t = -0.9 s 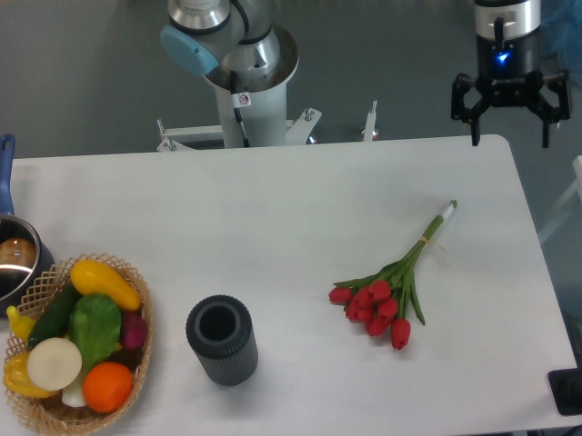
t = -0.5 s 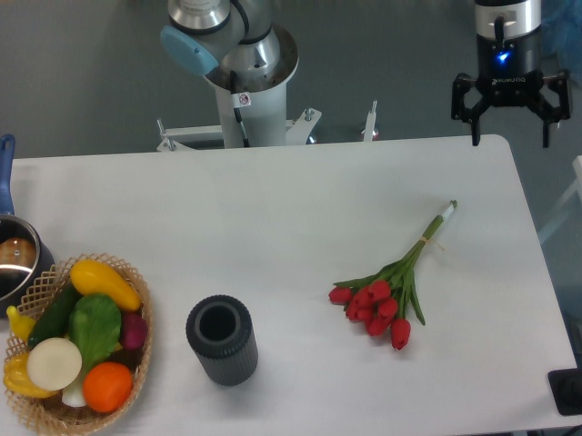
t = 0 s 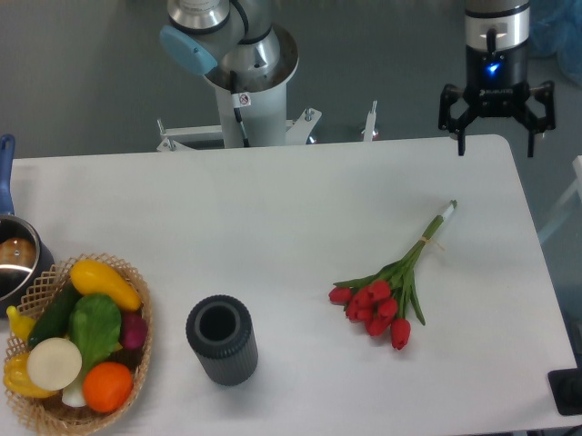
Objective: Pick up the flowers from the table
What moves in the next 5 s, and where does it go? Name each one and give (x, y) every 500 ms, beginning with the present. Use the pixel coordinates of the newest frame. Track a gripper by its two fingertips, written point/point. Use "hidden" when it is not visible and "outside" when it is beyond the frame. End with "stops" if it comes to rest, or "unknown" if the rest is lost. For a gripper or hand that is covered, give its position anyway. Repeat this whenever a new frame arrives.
bouquet of red tulips: (396, 281) (396, 281) (396, 281) (396, 281) (396, 281) (396, 281) (394, 279) (397, 279) (409, 282) (427, 289) (480, 287)
gripper: (527, 153)/(464, 153) (504, 171)/(444, 168) (464, 225)/(415, 208) (447, 245)/(404, 225) (437, 256)/(396, 234) (430, 259)/(392, 237) (420, 256)/(399, 244) (416, 255)/(403, 248) (425, 255)/(416, 251) (447, 258)/(438, 254) (485, 262)/(474, 259)

